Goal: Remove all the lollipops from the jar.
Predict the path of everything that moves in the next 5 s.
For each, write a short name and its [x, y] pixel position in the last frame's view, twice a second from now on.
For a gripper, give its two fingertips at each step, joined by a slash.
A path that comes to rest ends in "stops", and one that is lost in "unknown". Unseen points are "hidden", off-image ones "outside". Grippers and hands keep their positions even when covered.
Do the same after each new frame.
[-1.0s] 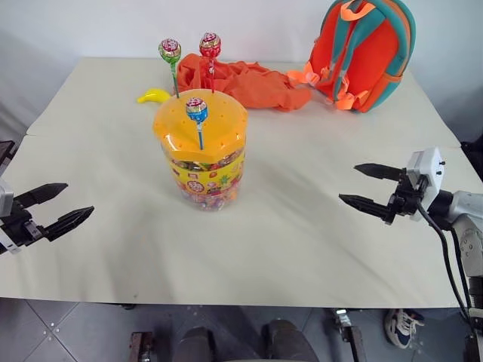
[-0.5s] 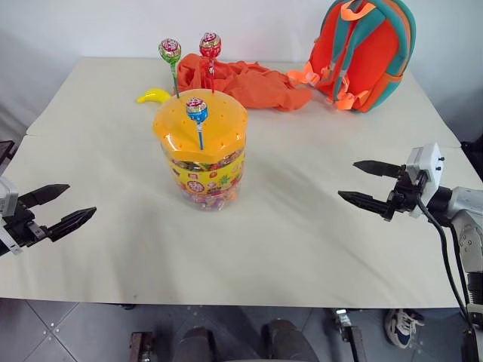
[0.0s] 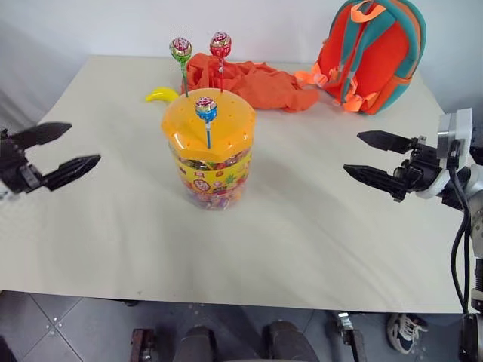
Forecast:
green lollipop: [182, 60] [182, 60] [182, 60] [170, 48] [117, 24] [66, 174] [64, 234] [53, 235] [49, 239] [46, 241] [38, 248]
blue lollipop: [207, 117] [207, 117] [206, 116] [207, 116] [200, 115] [205, 115] [208, 114] [205, 114] [197, 115] [193, 115] [183, 113]
red lollipop: [221, 56] [221, 56] [222, 54] [220, 54] [214, 53] [218, 53] [222, 52] [218, 52] [210, 53] [206, 53] [196, 54]
left gripper: [72, 125]/[101, 156] [162, 69]/[176, 103] [192, 68]/[197, 85] [186, 63]/[188, 68] [130, 36]/[134, 40] [76, 180]/[78, 183] [73, 235]/[75, 238] [69, 179]/[81, 186] [75, 122]/[100, 150] [81, 125]/[90, 169] [66, 147]/[75, 194]
right gripper: [357, 134]/[343, 166] [356, 125]/[343, 162] [372, 127]/[354, 163] [378, 122]/[359, 157] [379, 111]/[364, 149] [348, 118]/[347, 160] [329, 115]/[328, 153] [331, 111]/[328, 151] [306, 116]/[304, 166] [232, 118]/[227, 164] [166, 117]/[163, 152]

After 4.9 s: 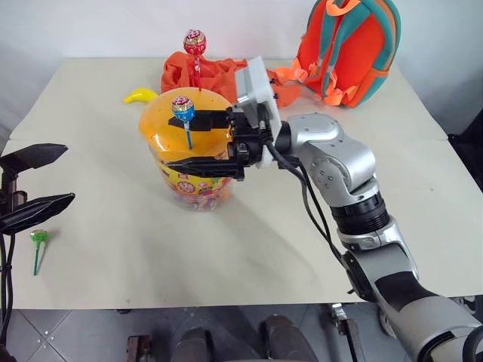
green lollipop: [38, 247] [36, 249] [40, 246] [39, 248] [40, 247] [42, 245] [37, 248] [30, 255] [28, 256] [31, 254] [35, 251]
blue lollipop: [185, 118] [177, 97] [286, 26] [332, 150] [340, 177] [339, 179] [336, 179] hidden hidden [333, 179] [335, 179]
red lollipop: [196, 54] [194, 54] [201, 54] [196, 55] [197, 55] [199, 54] [193, 54] [183, 55] [211, 54] [289, 52] [357, 114]
left gripper: [68, 147]/[75, 195] [60, 145]/[72, 191] [56, 143]/[67, 189] [60, 141]/[70, 189] [51, 140]/[63, 185] [39, 140]/[55, 181] [21, 137]/[41, 174] [12, 154]/[33, 192] [13, 168]/[31, 209] [14, 169]/[30, 212] [20, 169]/[35, 210]
right gripper: [168, 121]/[166, 164] [155, 102]/[152, 107] [263, 36]/[260, 41] [322, 154]/[319, 156] [331, 156]/[324, 169] [327, 128]/[315, 155] [266, 87]/[254, 120] [190, 61]/[181, 87] [195, 60]/[189, 73] [274, 59]/[270, 65] [349, 117]/[342, 122]

